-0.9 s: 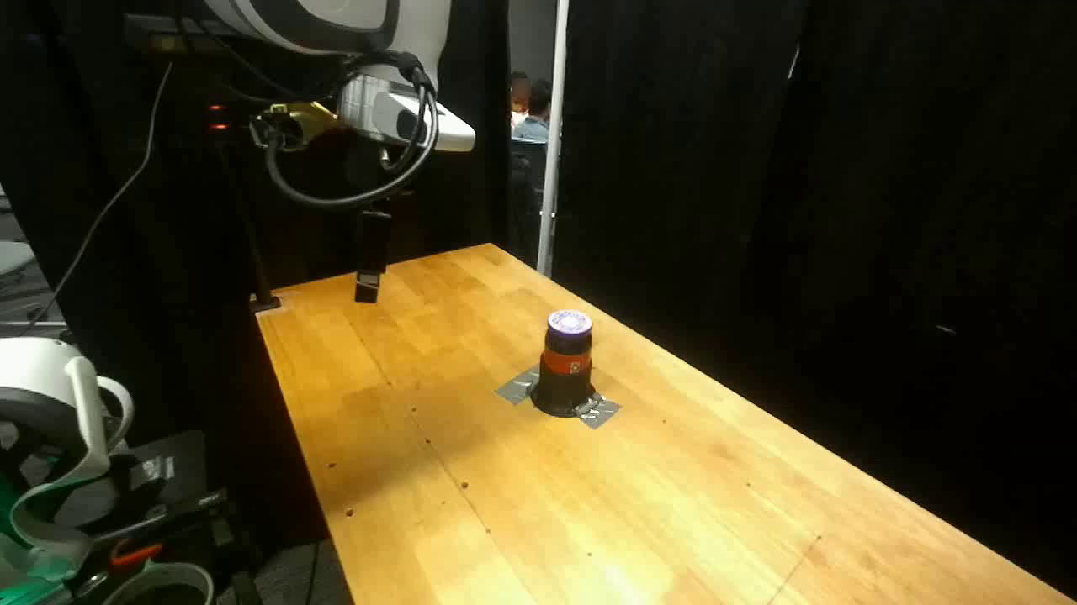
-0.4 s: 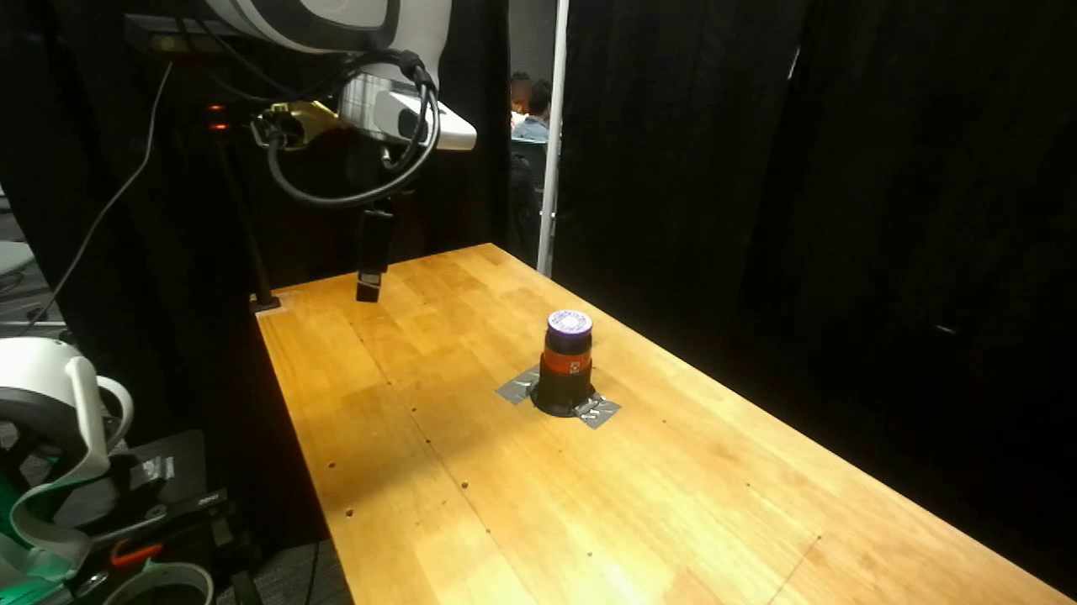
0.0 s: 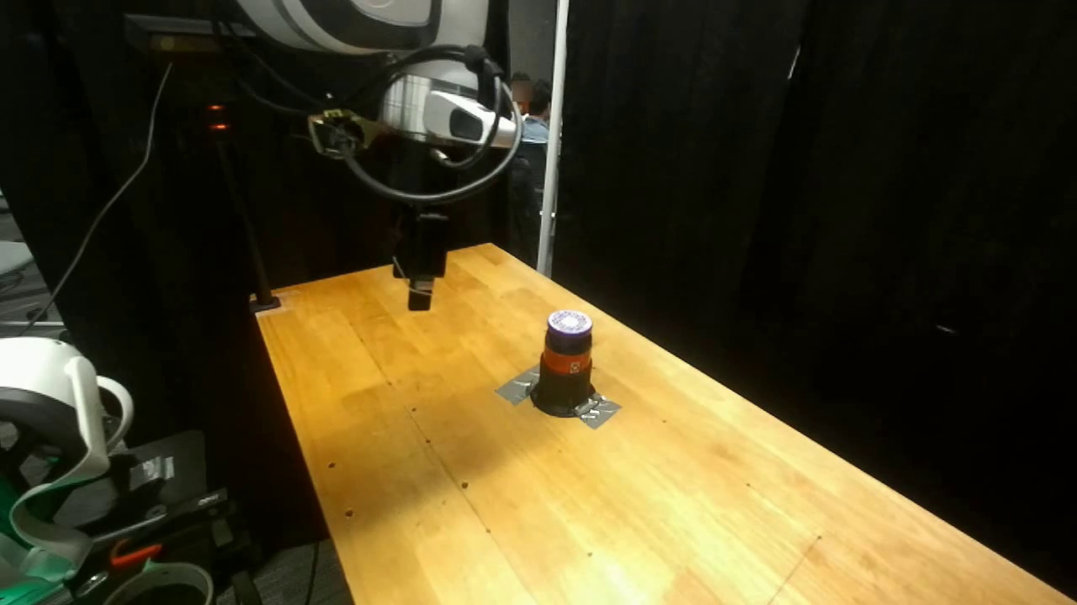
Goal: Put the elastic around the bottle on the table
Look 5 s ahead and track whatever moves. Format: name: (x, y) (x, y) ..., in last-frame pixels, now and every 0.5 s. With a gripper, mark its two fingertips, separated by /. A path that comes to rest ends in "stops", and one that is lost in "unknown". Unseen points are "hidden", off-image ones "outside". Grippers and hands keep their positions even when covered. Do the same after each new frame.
thin elastic band: (412, 281) (512, 272) (564, 292) (583, 297) (584, 308) (584, 319) (577, 322) (570, 325) (562, 328) (557, 335) (551, 342)
gripper: (421, 308)/(406, 278) (537, 300)/(490, 275) (588, 320)/(540, 296) (608, 323)/(562, 300) (608, 334)/(562, 308) (605, 347)/(560, 321) (601, 351)/(557, 324) (595, 353)/(551, 325) (583, 357)/(539, 330) (558, 374)/(514, 347) (531, 383)/(513, 371)

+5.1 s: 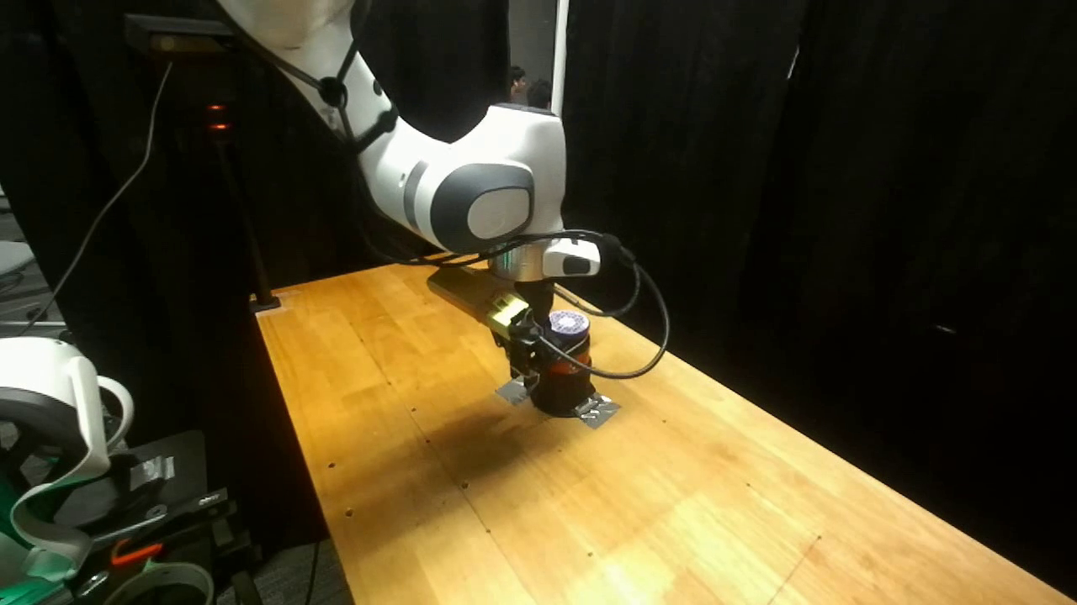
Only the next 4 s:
gripper: (529, 383)/(515, 373) (538, 391)/(528, 384) (568, 376)/(557, 371) (561, 355)/(551, 351) (558, 346)/(547, 343) (566, 334)/(555, 332) (579, 302)/(569, 301) (582, 331)/(556, 327) (603, 375)/(548, 356)

